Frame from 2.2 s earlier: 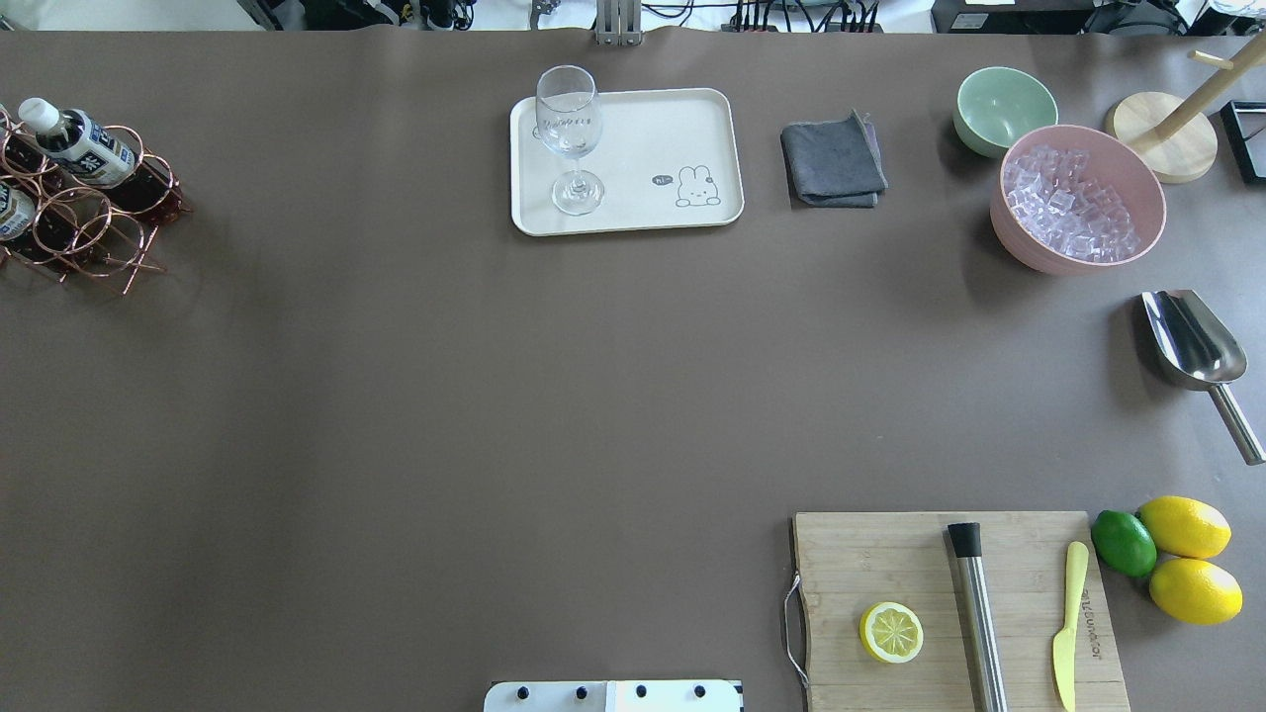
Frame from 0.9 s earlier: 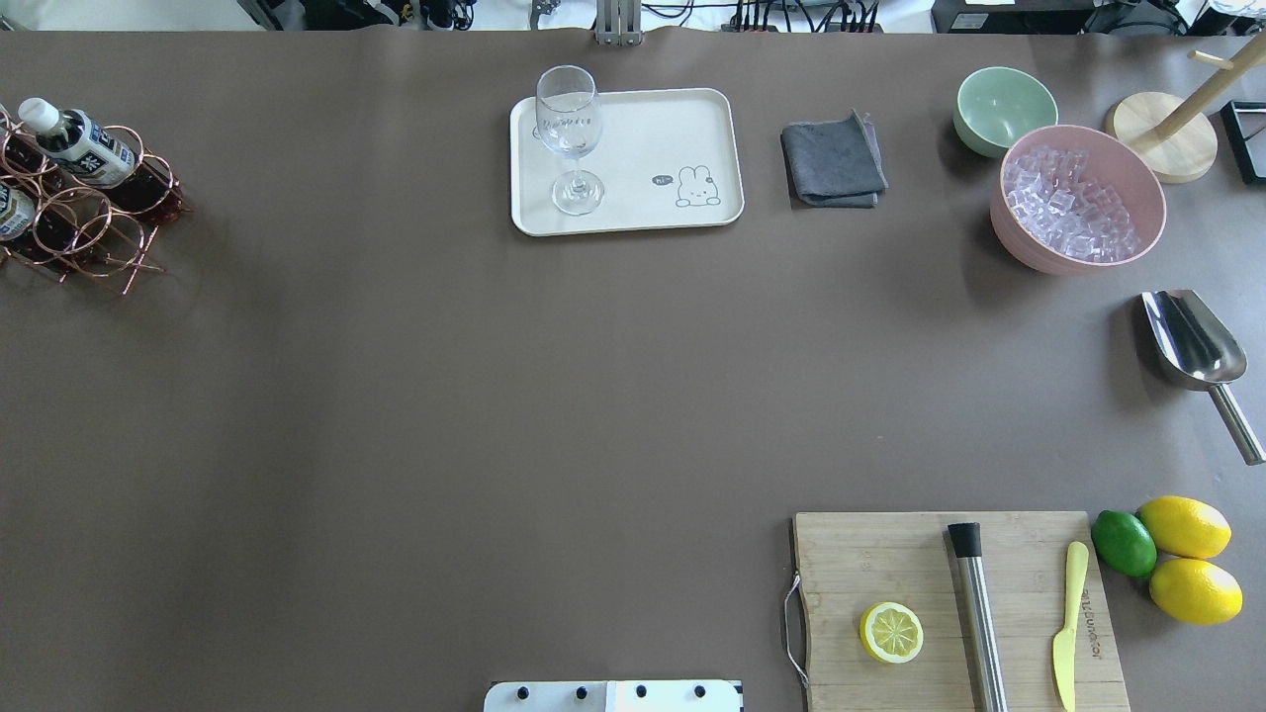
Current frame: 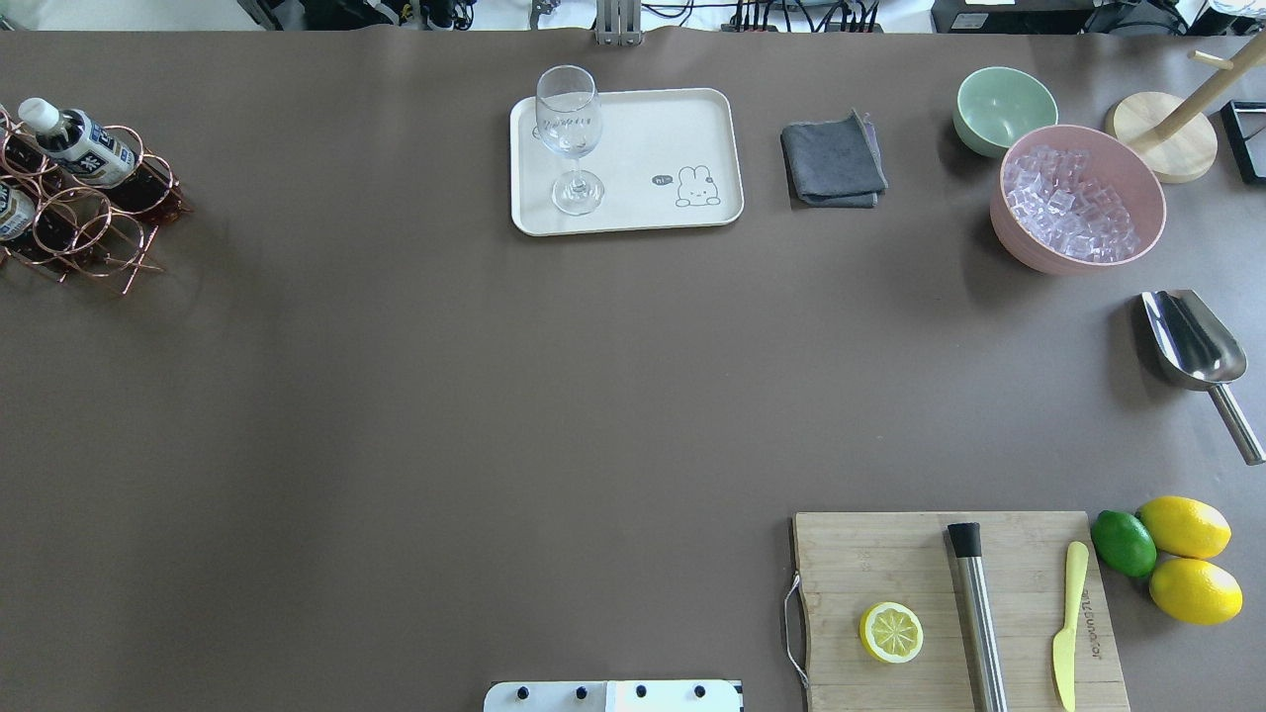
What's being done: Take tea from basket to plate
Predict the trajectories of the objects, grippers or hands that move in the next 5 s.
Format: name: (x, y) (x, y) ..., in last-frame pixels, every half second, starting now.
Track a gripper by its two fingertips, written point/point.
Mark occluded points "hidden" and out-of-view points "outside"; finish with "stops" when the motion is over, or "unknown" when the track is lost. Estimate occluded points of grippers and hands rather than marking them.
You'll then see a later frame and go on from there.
copper wire basket: (63, 202) (63, 202) (63, 202) (63, 202) (63, 202) (63, 202) (63, 202) (63, 202) (68, 221) (74, 247) (176, 272)
tea bottle with white cap: (105, 162) (105, 162) (105, 162) (105, 162) (105, 162) (105, 162) (105, 162) (105, 162) (108, 180) (112, 204) (258, 218)
tea bottle with white cap: (24, 220) (24, 220) (24, 220) (24, 220) (24, 220) (24, 220) (24, 220) (24, 220) (22, 240) (20, 268) (147, 295)
tea bottle with white cap: (14, 152) (14, 152) (14, 152) (14, 152) (14, 152) (14, 152) (14, 152) (14, 152) (12, 168) (10, 190) (95, 200)
robot's right gripper: outside outside outside outside outside outside outside outside (1222, 157)/(1258, 128) (1046, 137)/(1087, 100) (911, 165)/(953, 119)

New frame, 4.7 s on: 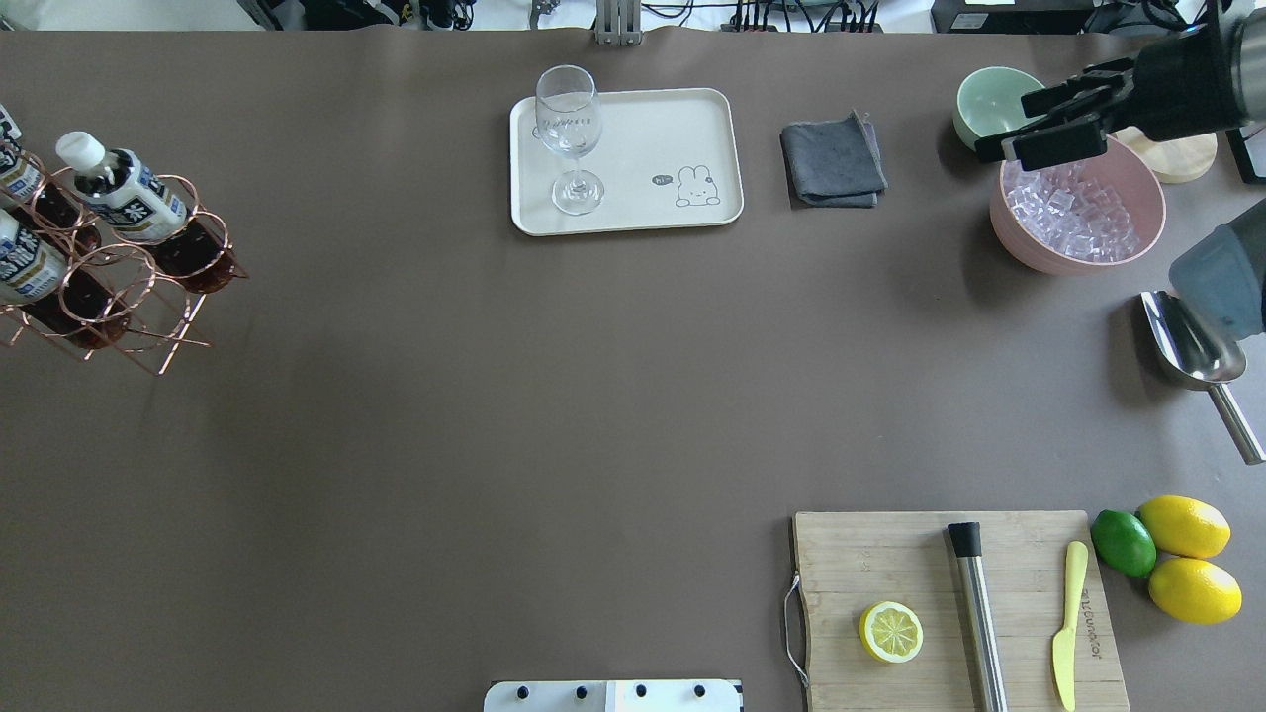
copper wire basket: (101, 261) (236, 293) (378, 374) (447, 430) (524, 422) (556, 405) (556, 400) (586, 392) stops
tea bottle with white cap: (148, 214) (333, 231) (474, 293) (540, 351) (606, 347) (636, 340) (639, 343) (666, 335) (668, 336) stops
tea bottle with white cap: (39, 277) (222, 318) (368, 397) (442, 458) (520, 450) (554, 434) (555, 428) (583, 419) (583, 419) (592, 419) (595, 419)
tea bottle with white cap: (30, 192) (148, 220) (275, 303) (344, 371) (429, 377) (470, 364) (476, 353) (507, 352) stops
robot's left gripper: outside (86, 179)/(96, 153) (259, 247)/(266, 219) (366, 327)/(370, 299) (466, 343)/(468, 316) (523, 349)/(524, 325) (544, 343)/(544, 320) (549, 340)/(550, 317) (554, 338)/(554, 315) (573, 329)/(573, 307) (580, 325)/(580, 303)
robot's right gripper: (982, 148)/(1024, 105) (866, 193)/(905, 141) (836, 242)/(867, 182) (848, 239)/(881, 180) (861, 240)/(892, 181) (863, 239)/(895, 180) (865, 239)/(896, 179) (870, 244)/(900, 183) (868, 265)/(895, 203) (806, 303)/(836, 233) (742, 326)/(777, 257)

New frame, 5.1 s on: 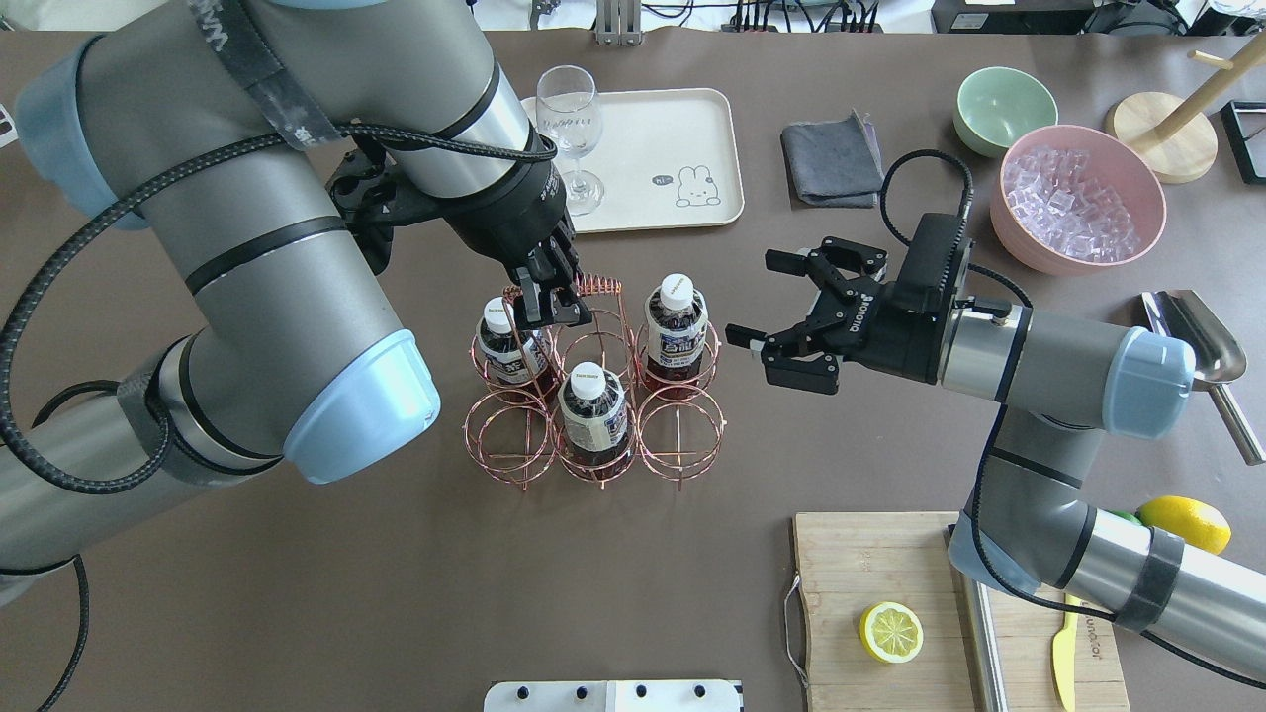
tea bottle with white cap: (677, 336) (677, 336) (677, 336) (676, 336) (674, 336) (671, 335) (669, 331) (669, 320) (669, 307) (678, 285) (703, 239)
robot's left gripper: (580, 325)/(580, 303) (580, 325)/(580, 303) (580, 326)/(579, 303) (578, 327)/(577, 304) (577, 327)/(576, 305) (571, 330)/(571, 307) (558, 338)/(558, 315) stops
robot's right gripper: (725, 324)/(762, 256) (680, 333)/(720, 266) (661, 330)/(702, 263) (654, 320)/(696, 256) (653, 317)/(695, 256) (644, 313)/(686, 254) (644, 297)/(671, 260) (650, 286)/(668, 262) (660, 276)/(678, 248) (649, 269)/(669, 238) (665, 220)/(687, 187)

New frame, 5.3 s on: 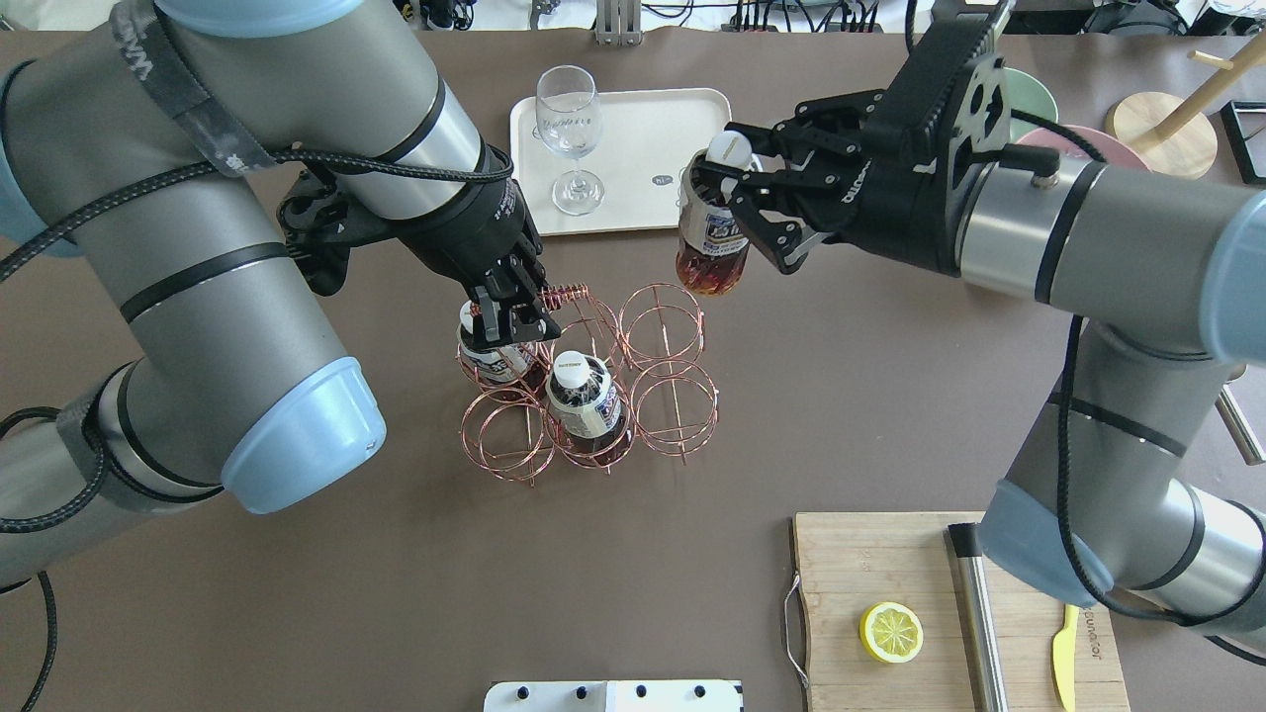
copper wire basket: (588, 386) (559, 374) (428, 317) (248, 262) (116, 288) (60, 258) (29, 194) (21, 163) (42, 136) (66, 121) (101, 139)
tea bottle with white cap: (716, 216) (789, 158) (791, 148) (800, 135) (775, 94) (738, 55) (706, 55) (690, 92) (686, 115) (684, 126) (680, 129)
tea bottle with white cap: (588, 405) (553, 399) (410, 360) (202, 298) (51, 313) (12, 291) (0, 234) hidden hidden (33, 169) (65, 163)
tea bottle with white cap: (502, 350) (470, 344) (329, 273) (149, 192) (53, 201) (19, 183) hidden hidden hidden (21, 107) (54, 103)
robot's left gripper: (550, 340)/(550, 317) (501, 340)/(502, 317) (323, 223)/(324, 198) (45, 129)/(54, 100) outside outside outside outside outside outside outside
robot's right gripper: (701, 167)/(725, 134) (778, 105)/(800, 74) (772, 91)/(793, 64) (787, 82)/(809, 59) (758, 20)/(783, 2) outside outside (686, 23)/(712, 15) (683, 55)/(708, 46) (678, 64)/(702, 55) (666, 68)/(707, 53)

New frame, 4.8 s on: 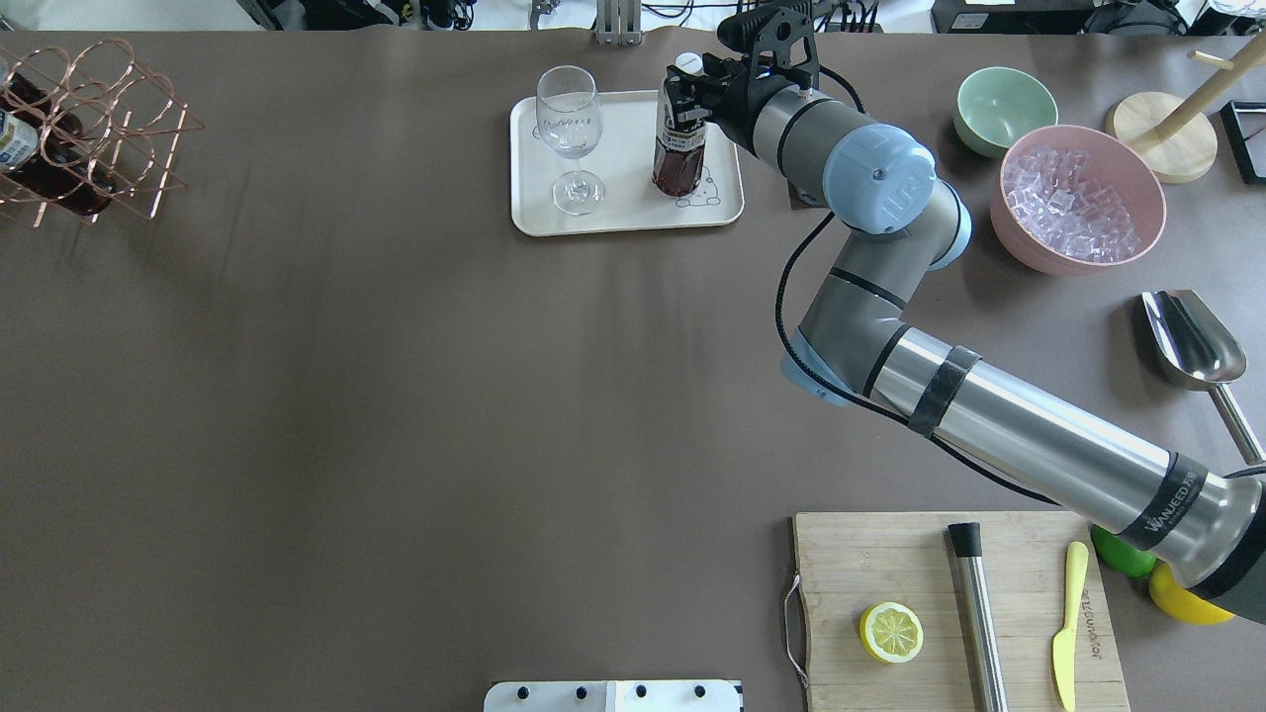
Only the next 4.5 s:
copper wire basket: (75, 127) (144, 160) stops
tea bottle with white cap: (39, 162) (107, 164) stops
tea bottle with white cap: (30, 107) (95, 97) stops
robot's right gripper: (671, 67)/(704, 56) (651, 68)/(721, 43) (672, 93)/(747, 64) (806, 178)/(877, 150) (985, 275)/(1054, 261) (1170, 288)/(1248, 284) outside outside outside outside

